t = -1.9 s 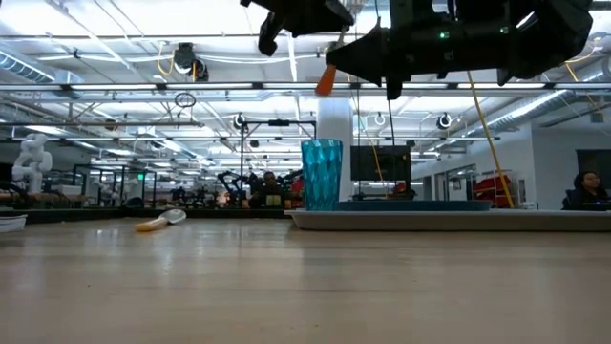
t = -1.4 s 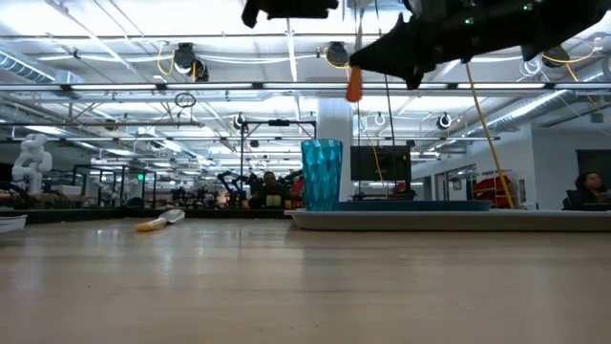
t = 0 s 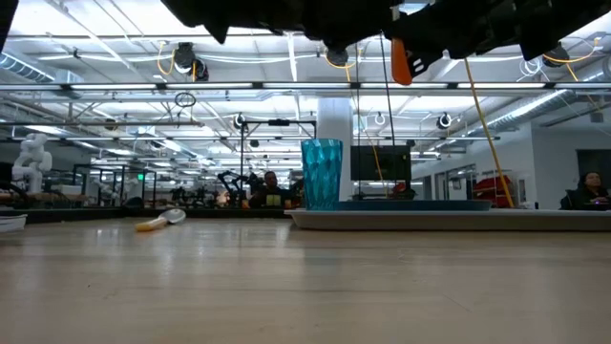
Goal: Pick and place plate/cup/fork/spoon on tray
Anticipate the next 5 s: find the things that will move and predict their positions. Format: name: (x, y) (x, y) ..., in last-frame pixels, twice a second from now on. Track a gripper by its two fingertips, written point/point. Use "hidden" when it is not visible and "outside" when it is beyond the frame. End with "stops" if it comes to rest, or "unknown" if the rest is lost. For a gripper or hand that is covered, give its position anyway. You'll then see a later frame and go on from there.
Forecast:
fork with orange handle: (397, 27) (405, 21) (413, 19) (413, 18) (404, 26) (390, 47) (374, 53) (358, 55) (353, 60) (352, 65) (357, 65)
robot's left gripper: (401, 16)/outside outside outside outside outside (404, 34)/(404, 33) (377, 85)/(378, 85) (364, 69)/(364, 69) (364, 59)/(364, 59) (361, 73)/(361, 73) (360, 75)/(364, 76)
robot's right gripper: (388, 26)/(388, 26) (393, 18)/(393, 18) (400, 14)/(399, 15) (399, 11)/(398, 12) (396, 16)/(395, 17) (387, 51)/(385, 63) (384, 27)/(391, 40) (365, 38)/(378, 47) (354, 42)/(365, 50) (354, 45)/(357, 48) (355, 48)/(356, 49)

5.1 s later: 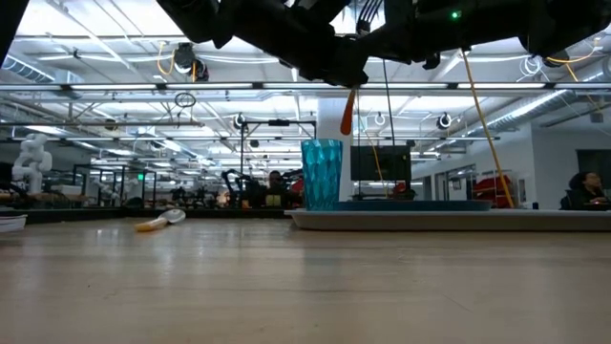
fork with orange handle: (358, 65) (395, 90) (446, 116) (489, 152) (500, 180) (502, 192) (504, 200) (506, 208) (512, 212) (519, 214) (510, 215)
blue translucent cup: (322, 176) (322, 176) (322, 176) (322, 176) (322, 176) (322, 176) (322, 176) (322, 176) (319, 176) (317, 177) (308, 177)
blue plate: (412, 206) (412, 206) (412, 206) (412, 206) (412, 206) (412, 206) (412, 206) (412, 206) (407, 206) (401, 206) (390, 206)
light grey tray: (453, 220) (453, 220) (453, 220) (453, 220) (453, 220) (453, 220) (453, 220) (453, 220) (447, 220) (441, 220) (427, 220)
robot's left gripper: (359, 75)/(365, 77) (306, 54)/(313, 56) (263, 72)/(268, 74) (264, 72)/(269, 74) (265, 70)/(269, 72) (265, 70)/(270, 72) (266, 70)/(271, 72) (267, 71)/(271, 72) (267, 71)/(271, 72) (268, 69)/(273, 70) (270, 67)/(274, 68)
robot's right gripper: (357, 48)/(358, 48) (393, 68)/(393, 68) (440, 99)/(441, 100) (482, 142)/(483, 142) (486, 179)/(487, 180) (497, 198)/(499, 198) (497, 200)/(500, 200) (493, 198)/(506, 198) (526, 199)/(536, 197) (540, 228)/(547, 227) (516, 225)/(523, 225)

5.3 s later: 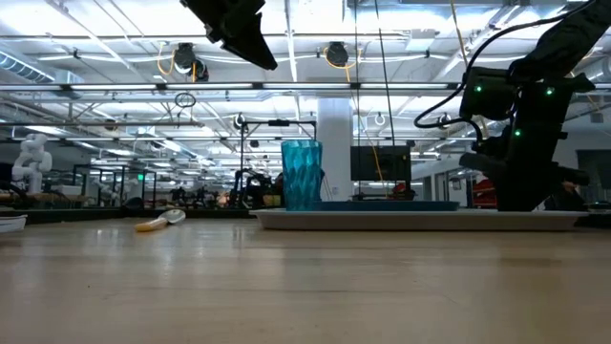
robot's left gripper: (270, 67)/(274, 68) (268, 69)/(273, 70) (225, 111)/(228, 114) (221, 165)/(222, 168) (221, 178)/(222, 180) stops
robot's right gripper: (510, 224)/(517, 224) (507, 224)/(515, 224) (507, 219)/(515, 220) (504, 217)/(511, 218) (494, 214)/(501, 215) (493, 214)/(500, 215) (481, 209)/(488, 211) (494, 214)/(501, 215) (500, 215)/(507, 217) (486, 210)/(493, 212) (503, 210)/(510, 212)

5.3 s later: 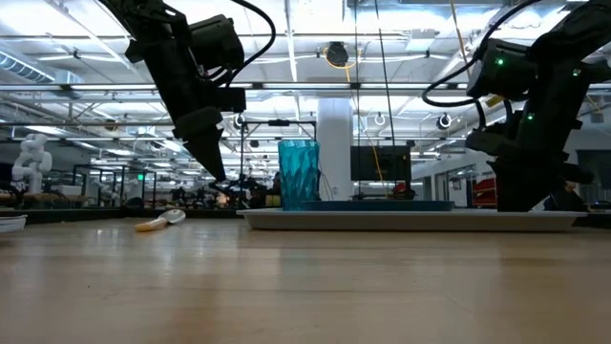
spoon with yellow handle: (161, 221) (161, 221) (161, 221) (161, 221) (161, 221) (161, 221) (161, 221) (166, 221) (172, 222) (185, 204) (224, 140)
robot's left gripper: (222, 178)/(223, 179) (222, 178)/(223, 179) (222, 178)/(223, 179) (219, 177)/(220, 178) (197, 125)/(199, 123) (136, 165)/(148, 167) (149, 190)/(179, 189) (152, 222)/(183, 226) (164, 230)/(175, 232) (180, 211)/(185, 213) (230, 146)/(236, 143)
robot's right gripper: (506, 213)/(513, 215) (493, 217)/(500, 219) (489, 214)/(495, 216) (475, 178)/(480, 181) (473, 140)/(476, 143) (447, 103)/(449, 109) (432, 69)/(432, 77) (432, 65)/(432, 73) (434, 63)/(434, 71) (432, 64)/(432, 72) (398, 71)/(399, 78)

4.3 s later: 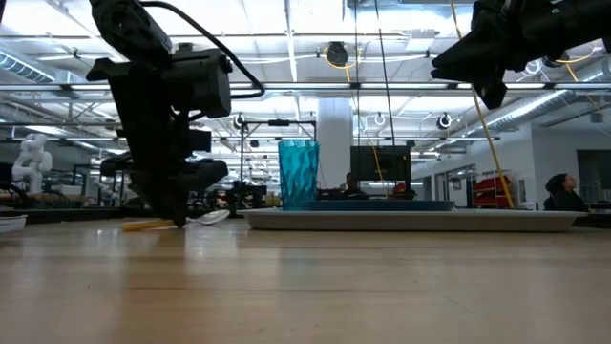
spoon with yellow handle: (177, 222) (199, 177) (263, 86) (298, 47) (308, 47) (313, 51) (316, 48) (318, 46) (320, 45) (322, 45) (349, 49)
robot's left gripper: (169, 226)/(174, 228) (200, 180)/(205, 180) (278, 83)/(282, 79) (300, 40)/(304, 35) (311, 50)/(316, 46) (315, 49)/(320, 46) (320, 45)/(325, 41) (320, 45)/(325, 41) (323, 41)/(328, 38) (326, 40)/(331, 36) (321, 22)/(333, 7)
robot's right gripper: (434, 61)/(434, 70) (418, 79)/(419, 86) (375, 52)/(375, 60) (339, 20)/(340, 37) (330, 13)/(332, 30) (329, 13)/(332, 30) (330, 27)/(331, 33) (329, 21)/(332, 38) (329, 13)/(331, 29) (330, 19)/(330, 21) (346, 23)/(346, 23)

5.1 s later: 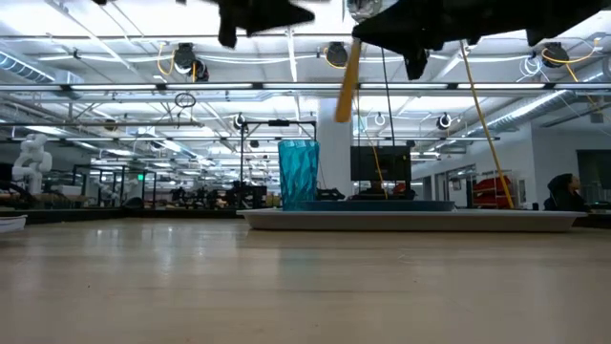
spoon with yellow handle: (355, 51) (383, 78) (376, 108) (365, 107) (359, 104) (339, 95) (319, 86) (305, 76) (318, 75) (312, 69) (316, 56)
robot's left gripper: (315, 14)/outside outside (313, 46)/(322, 26) (339, 44)/(350, 24) (350, 63)/(355, 57) (354, 50)/(355, 49) (335, 37)/(335, 37) (296, 38)/(296, 38) (306, 35)/(306, 35) (302, 34)/(302, 34) (301, 14)/(301, 14)
robot's right gripper: (354, 31)/(354, 31) (375, 59)/(375, 59) (369, 91)/(369, 91) (358, 88)/(358, 88) (354, 85)/(354, 85) (352, 79)/(352, 79) (350, 64)/(356, 81) (353, 42)/(367, 55) (307, 69)/(327, 71) (307, 68)/(326, 67) (311, 79)/(329, 76)

